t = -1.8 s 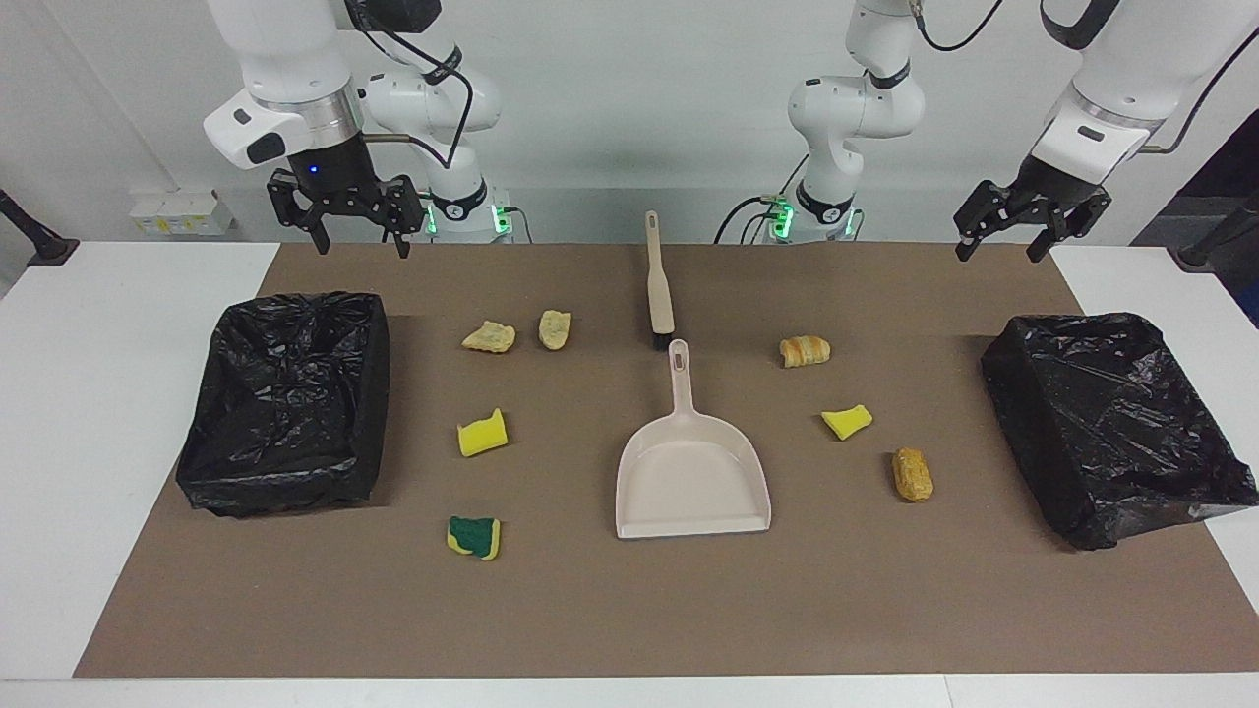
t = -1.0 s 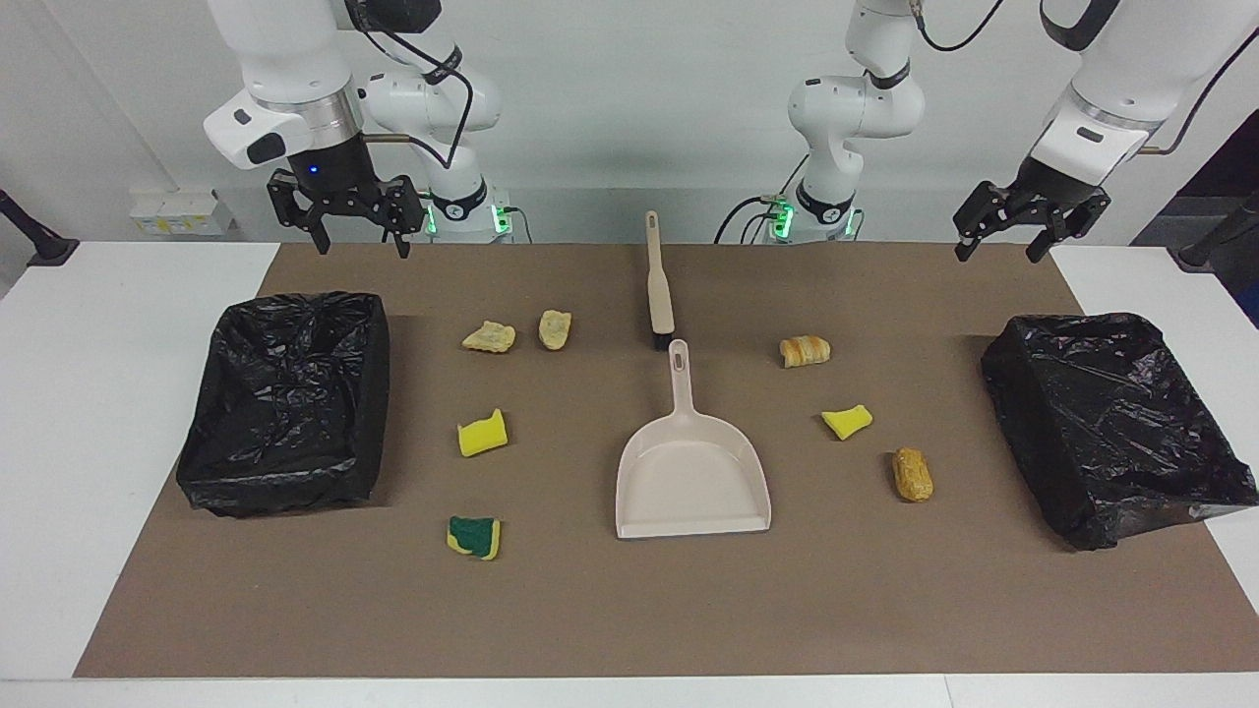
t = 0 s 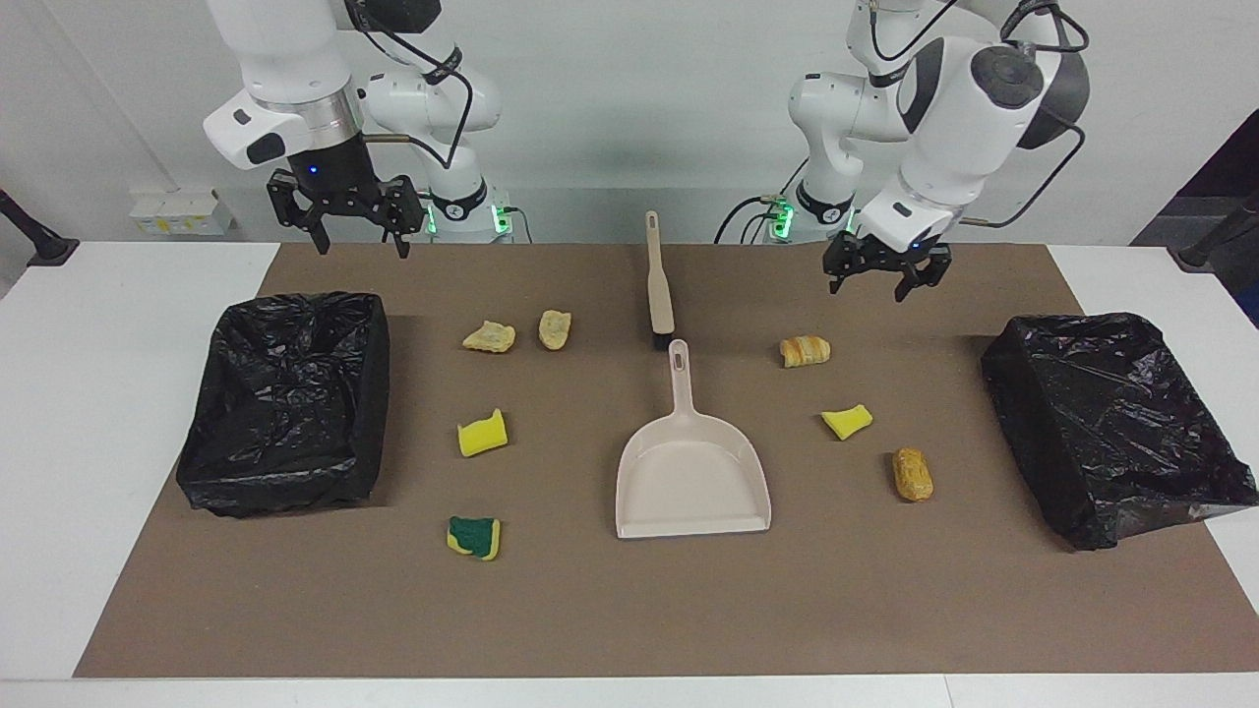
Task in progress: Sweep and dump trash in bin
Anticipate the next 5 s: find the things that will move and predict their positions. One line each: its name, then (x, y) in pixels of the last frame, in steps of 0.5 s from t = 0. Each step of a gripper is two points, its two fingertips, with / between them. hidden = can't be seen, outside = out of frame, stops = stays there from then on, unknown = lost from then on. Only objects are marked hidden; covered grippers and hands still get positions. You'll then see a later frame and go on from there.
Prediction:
beige dustpan: (690, 466) (690, 466) (690, 466) (690, 466) (690, 466) (690, 466) (690, 466) (687, 468) (674, 444) (660, 417) (652, 396)
beige hand brush: (659, 287) (659, 287) (659, 287) (659, 287) hidden hidden (659, 287) hidden (744, 321) (812, 358) (910, 414)
robot's left gripper: (835, 289)/(895, 296) (750, 276)/(803, 283) (669, 267)/(717, 272) (639, 263)/(683, 267) (646, 262)/(662, 262) (649, 261)/(667, 262) (650, 259)/(667, 259) (659, 259)/(671, 258) (695, 272)/(708, 270) (786, 315)/(800, 312) (907, 369)/(924, 369)
robot's right gripper: (327, 250)/(401, 254) (340, 254)/(415, 256) (487, 315)/(555, 314) (568, 361)/(631, 357) (627, 395)/(687, 390) (654, 400)/(707, 394) (671, 393)/(698, 391) (672, 393)/(690, 391) (624, 369)/(642, 363) (587, 369)/(599, 356) (572, 368)/(578, 352)

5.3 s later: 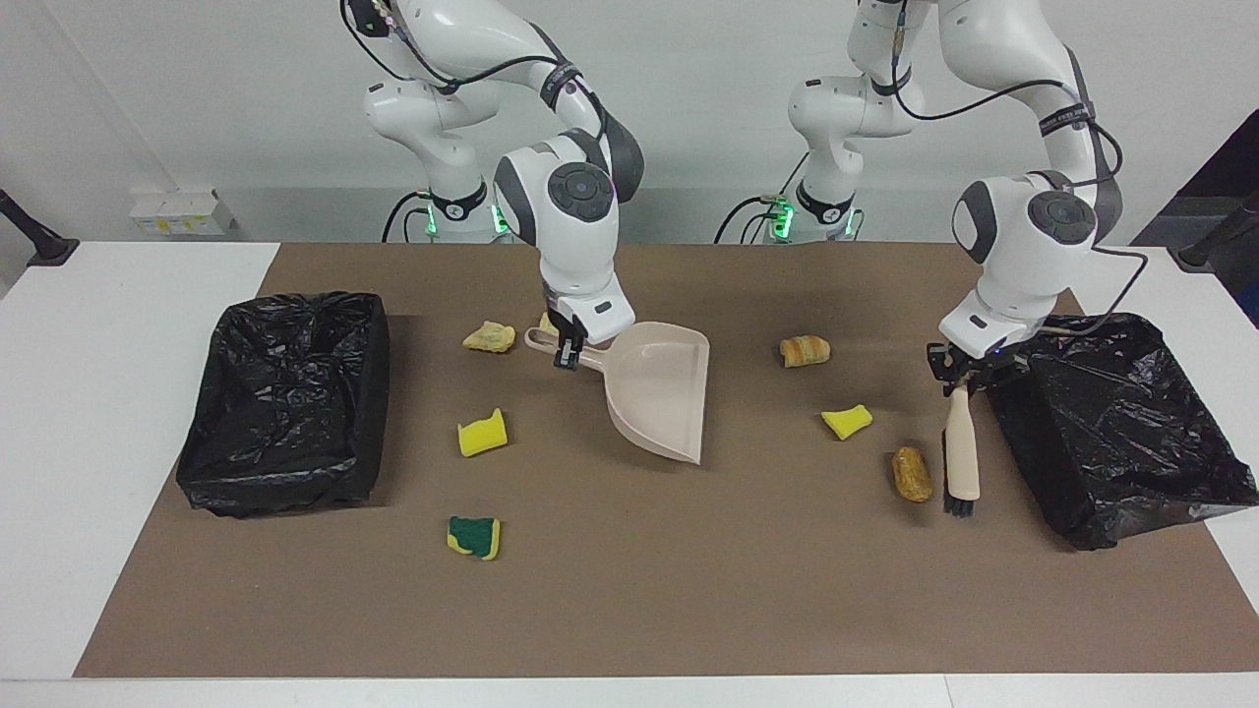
beige hand brush: (960, 442) (908, 431) (833, 403) (815, 375) (855, 342) (853, 326) (814, 332) (757, 346) (710, 356) (684, 349) (740, 345)
striped croissant: (805, 350) (805, 350) (804, 349) (803, 344) (803, 344) (803, 344) (778, 347) (727, 356) (684, 367) (647, 374) (619, 374)
yellow sponge piece: (846, 421) (839, 412) (813, 382) (801, 368) (825, 373) (826, 374) (803, 378) (747, 391) (697, 407) (664, 420) (639, 424)
golden bread roll: (913, 474) (871, 451) (795, 408) (761, 387) (753, 385) (755, 385) (748, 385) (712, 386) (664, 392) (632, 398) (604, 402)
robot's left gripper: (949, 393)/(966, 395) (923, 386)/(938, 392) (841, 359)/(855, 366) (823, 328)/(837, 333) (830, 295)/(844, 292) (828, 294)/(840, 289) (778, 298)/(790, 294) (726, 317)/(737, 314) (666, 320)/(678, 319) (649, 313)/(661, 313) (718, 310)/(731, 308)
robot's right gripper: (569, 369)/(573, 353) (569, 375)/(571, 359) (569, 376)/(571, 360) (568, 377)/(571, 361) (569, 379)/(570, 362) (573, 391)/(573, 374) (574, 390)/(575, 374) (576, 390)/(576, 374) (575, 390)/(575, 374) (572, 392)/(573, 376) (550, 398)/(551, 381)

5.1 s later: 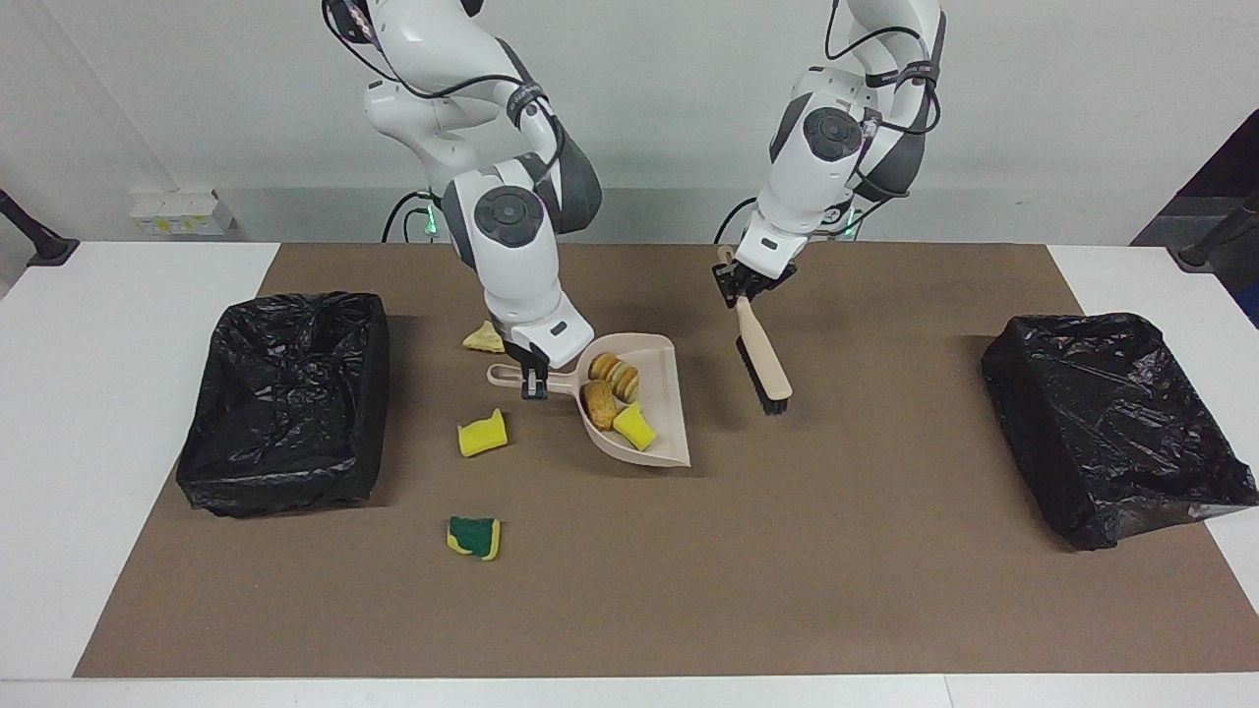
beige dustpan: (626, 397) (510, 370) (366, 353) (259, 358) (230, 369) (216, 366) (201, 360) (193, 346) (223, 337) (337, 361) (488, 406)
beige hand brush: (757, 344) (727, 310) (696, 292) stops
striped croissant: (614, 374) (508, 347) (370, 329) (274, 334) (285, 349) (329, 358) (348, 362) stops
yellow sponge piece: (633, 425) (522, 400) (369, 380) (266, 387) (260, 407) (254, 406) (244, 401) (253, 410) stops
golden bread roll: (598, 403) (486, 380) (337, 363) (237, 362) (246, 369) (305, 390) (330, 399) stops
robot's left gripper: (729, 304)/(743, 302) (710, 273)/(723, 272) (676, 260)/(688, 259) (668, 260)/(680, 259) (667, 263)/(698, 258) (731, 281)/(779, 277) (850, 297)/(904, 301) (947, 280)/(1009, 286) (959, 283)/(1023, 290) stops
robot's right gripper: (538, 398)/(539, 381) (422, 376)/(424, 358) (258, 355)/(264, 337) (150, 343)/(158, 326) (115, 335)/(125, 317) (103, 323)/(113, 305) (95, 316)/(105, 297) (85, 286)/(95, 267) (96, 266)/(108, 248) (279, 282)/(298, 272) (462, 308)/(484, 305)

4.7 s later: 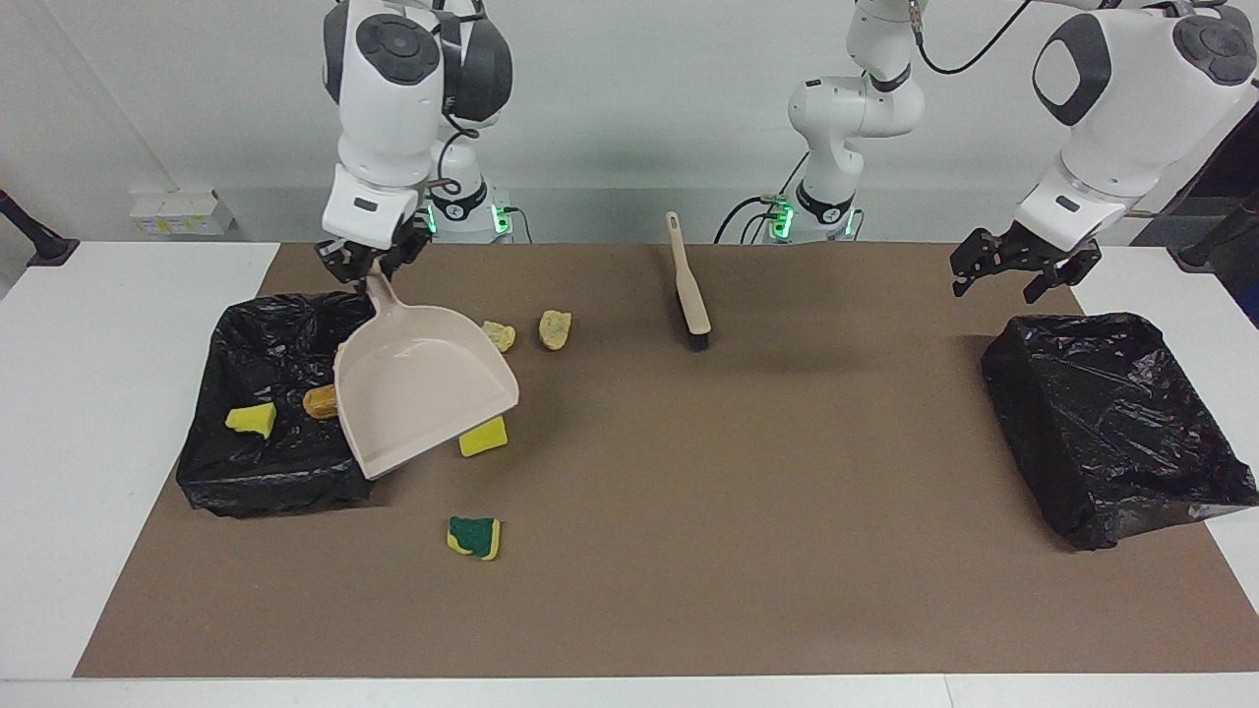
beige dustpan: (419, 382) (557, 429) (680, 462) (725, 469) stops
robot's left gripper: (961, 291)/(1027, 296) (958, 291)/(1024, 296) (944, 293)/(1008, 299) (929, 295)/(991, 303) (928, 294)/(991, 301) (925, 308)/(988, 316) (894, 332)/(956, 340) (804, 355)/(862, 360) (739, 365)/(795, 368) (686, 378)/(737, 381) (689, 382)/(722, 383)
robot's right gripper: (365, 291)/(387, 284) (551, 332)/(572, 331) (677, 383)/(697, 383) (711, 385)/(729, 385) (700, 395)/(718, 395) (684, 395)/(730, 394) (602, 411)/(667, 415) (449, 363)/(521, 372) (343, 263)/(418, 276) (349, 230)/(422, 241) (330, 242)/(403, 249)

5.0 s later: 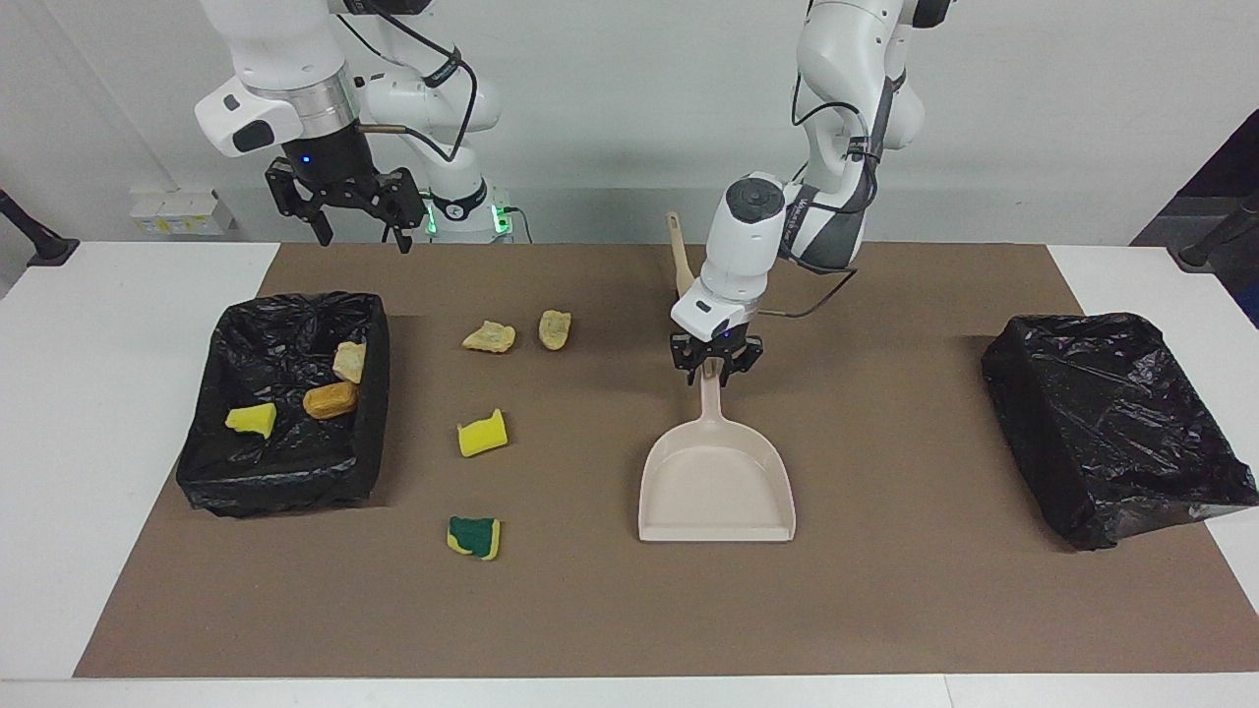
beige dustpan: (716, 472) (744, 486) (772, 501) (802, 504) (823, 485) (851, 422) (826, 397) (816, 393) (811, 393) (766, 393) (735, 386)
beige hand brush: (689, 289) (689, 289) (689, 289) (689, 289) (689, 289) (689, 289) (688, 289) (686, 290) (671, 294) (607, 307) (534, 306)
robot's left gripper: (690, 382)/(721, 383) (702, 386)/(720, 387) (769, 398)/(787, 401) (829, 403)/(848, 411) (910, 388)/(926, 400) (945, 374)/(953, 390) (916, 369)/(922, 385) (906, 367)/(911, 383) (903, 367)/(908, 383) (854, 366)/(859, 381) (821, 357)/(826, 371)
robot's right gripper: (330, 241)/(403, 249) (336, 238)/(409, 245) (356, 228)/(429, 234) (479, 203)/(544, 198) (623, 217)/(678, 215) (667, 245)/(714, 246) (655, 248)/(696, 249) (664, 252)/(679, 252) (668, 258)/(680, 258) (621, 281)/(635, 282) (526, 255)/(541, 258)

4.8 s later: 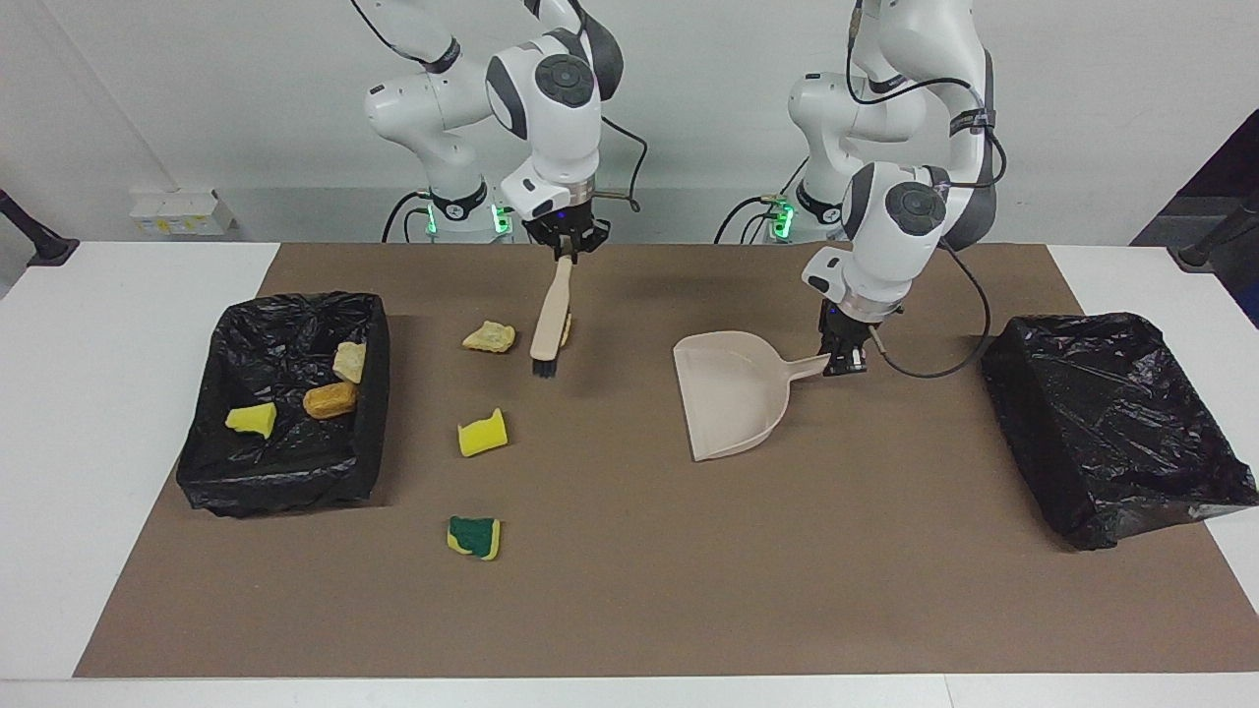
beige dustpan: (740, 389) (727, 380) (715, 370) (711, 360) (706, 353) (702, 352) (713, 363) (728, 374) (733, 381) (732, 387) (727, 390)
beige hand brush: (553, 309) (501, 302) (449, 295) (499, 303) (586, 314) (656, 307) (648, 317) (585, 366) (519, 421) (478, 452) (469, 492)
pale bread wedge: (488, 336) (488, 336) (488, 336) (517, 336) (602, 347) (678, 348) (713, 355) (726, 366) (731, 373) stops
pale oval bread piece: (555, 328) (555, 328) (555, 328) (562, 328) (623, 327) (683, 324) (712, 333) (722, 343) (724, 349) (722, 354) (717, 357)
robot's left gripper: (825, 360)/(830, 375) (804, 348)/(808, 363) (796, 342)/(800, 356) (793, 332)/(797, 346) (791, 323)/(795, 337) (780, 323)/(785, 336) (797, 340)/(802, 354) (816, 348)/(822, 361) (817, 349)/(825, 363) (811, 349)/(820, 362) (806, 347)/(815, 360)
robot's right gripper: (562, 259)/(576, 262) (463, 252)/(477, 254) (462, 247)/(476, 250) (539, 258)/(552, 261) (613, 273)/(626, 275) (674, 253)/(686, 253) (644, 270)/(658, 269) (563, 324)/(578, 322) (473, 383)/(489, 381) (396, 453)/(412, 446) (397, 468)/(414, 462)

